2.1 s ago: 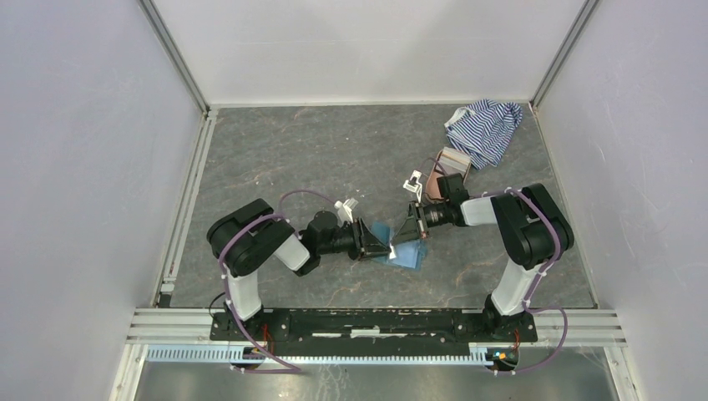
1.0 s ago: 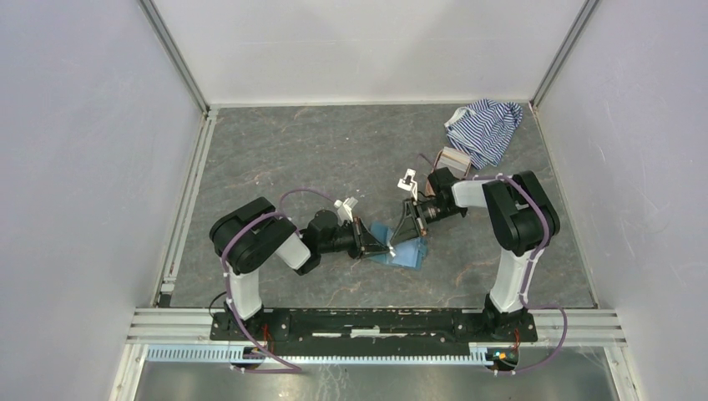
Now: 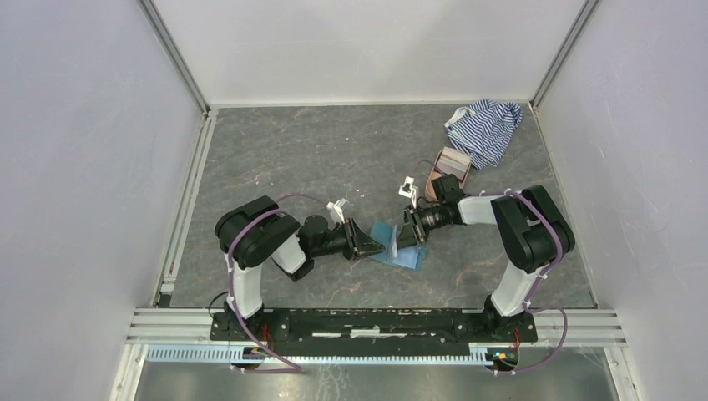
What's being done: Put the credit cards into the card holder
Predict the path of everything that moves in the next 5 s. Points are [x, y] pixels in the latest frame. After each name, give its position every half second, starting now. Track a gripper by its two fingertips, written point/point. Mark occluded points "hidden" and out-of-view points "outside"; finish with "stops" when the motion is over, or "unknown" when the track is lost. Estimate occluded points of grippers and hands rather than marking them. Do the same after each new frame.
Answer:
robot's left gripper: [383, 249]/[384, 247] [379, 248]/[390, 240] [381, 240]/[395, 235] [377, 240]/[384, 239] [378, 243]/[378, 243] [374, 249]/[374, 249] [367, 232]/[380, 234] [381, 222]/[392, 228] [390, 237]/[400, 243] [392, 244]/[392, 244] [381, 252]/[381, 252]
robot's right gripper: [392, 247]/[394, 245] [386, 242]/[388, 240] [384, 238]/[385, 236] [384, 239]/[386, 236] [388, 244]/[390, 241] [402, 249]/[404, 243] [401, 246]/[403, 240] [401, 247]/[403, 242] [402, 246]/[404, 241] [403, 246]/[405, 241] [410, 242]/[412, 235]

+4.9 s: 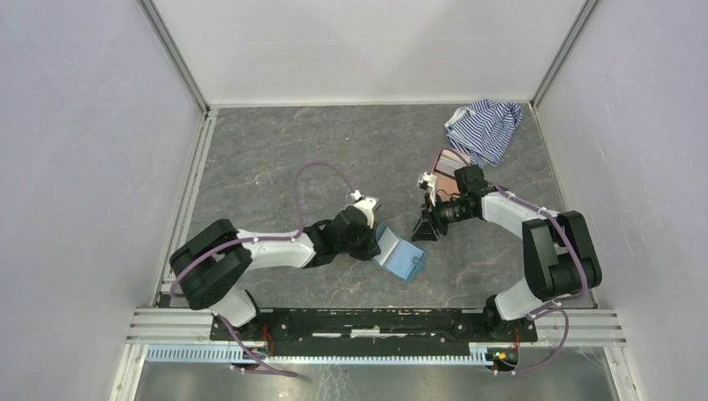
robot's left gripper: [379, 251]/[379, 251] [383, 254]/[383, 254] [382, 256]/[382, 256] [380, 259]/[380, 259] [380, 261]/[380, 261] [374, 263]/[379, 261] [371, 252]/[376, 250] [370, 239]/[373, 239] [386, 247]/[386, 247] [382, 260]/[382, 260] [382, 261]/[382, 261]
robot's right gripper: [411, 239]/[413, 232] [407, 253]/[409, 243] [400, 253]/[404, 237] [400, 252]/[403, 239] [402, 250]/[407, 234] [405, 248]/[410, 231] [394, 247]/[398, 230] [382, 248]/[383, 245] [378, 247]/[379, 244] [380, 247]/[381, 244] [403, 191]/[407, 181]

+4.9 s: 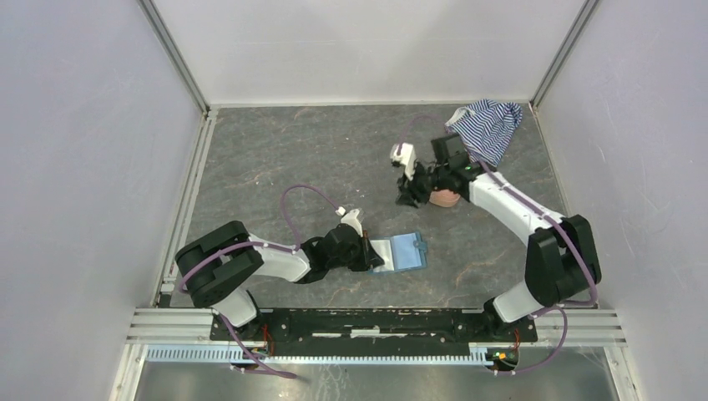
robot's right gripper: [397, 202]/[400, 192] [433, 163]/[438, 152] [446, 162]/[452, 146] [449, 169]/[456, 151] [451, 174]/[459, 153] [455, 172]/[462, 151] [458, 171]/[465, 152] [458, 169]/[465, 152] [459, 166]/[464, 155] [461, 161]/[463, 158] [457, 167]/[460, 158]

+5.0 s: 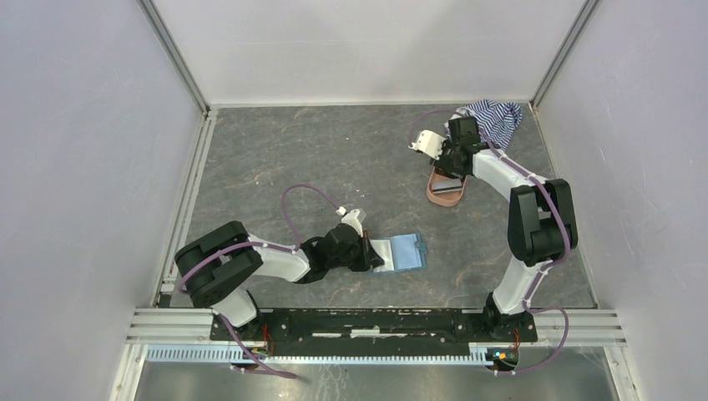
robot's right gripper: [456, 168]/[460, 158] [449, 165]/[453, 154] [449, 169]/[455, 155] [444, 187]/[449, 169] [442, 196]/[448, 177] [442, 196]/[447, 183] [444, 193]/[446, 185] [443, 180]/[446, 173] [444, 182]/[448, 172] [443, 184]/[448, 173] [440, 197]/[445, 184]

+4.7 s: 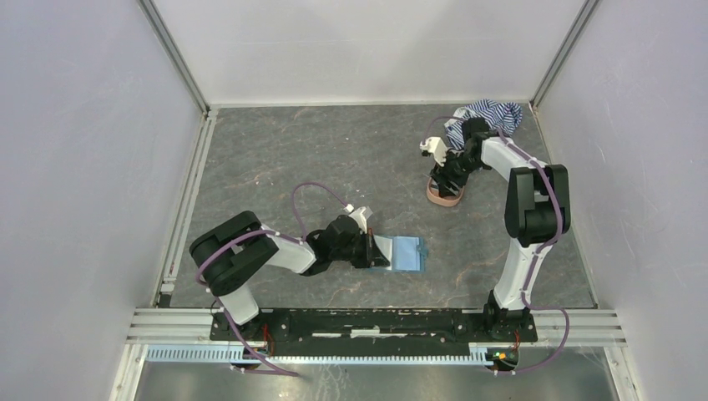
robot's right gripper: [440, 195]/[446, 181] [441, 194]/[444, 186] [444, 182]/[447, 176] [443, 191]/[447, 182] [444, 189]/[448, 180] [446, 185]/[451, 176] [449, 178]/[454, 169] [455, 164]/[460, 156] [449, 169]/[453, 161] [444, 175]/[449, 166] [444, 179]/[450, 167]

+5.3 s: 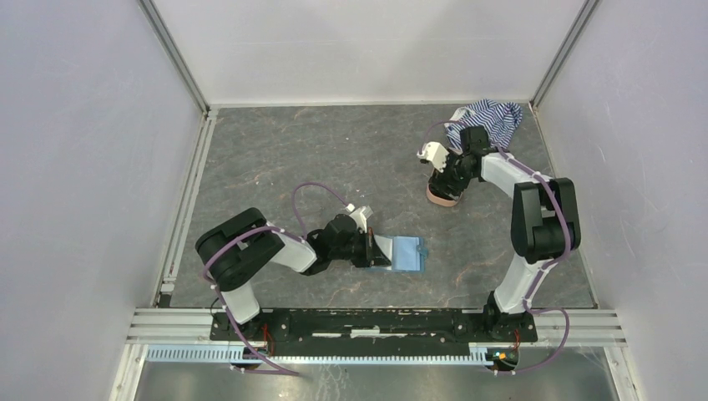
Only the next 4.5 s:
robot's right gripper: [444, 195]/[452, 175] [445, 187]/[452, 171] [451, 173]/[458, 159] [453, 159]/[461, 146] [450, 161]/[459, 142] [451, 167]/[460, 146] [453, 161]/[461, 145] [454, 159]/[460, 147] [455, 159]/[461, 146] [459, 155]/[466, 140]

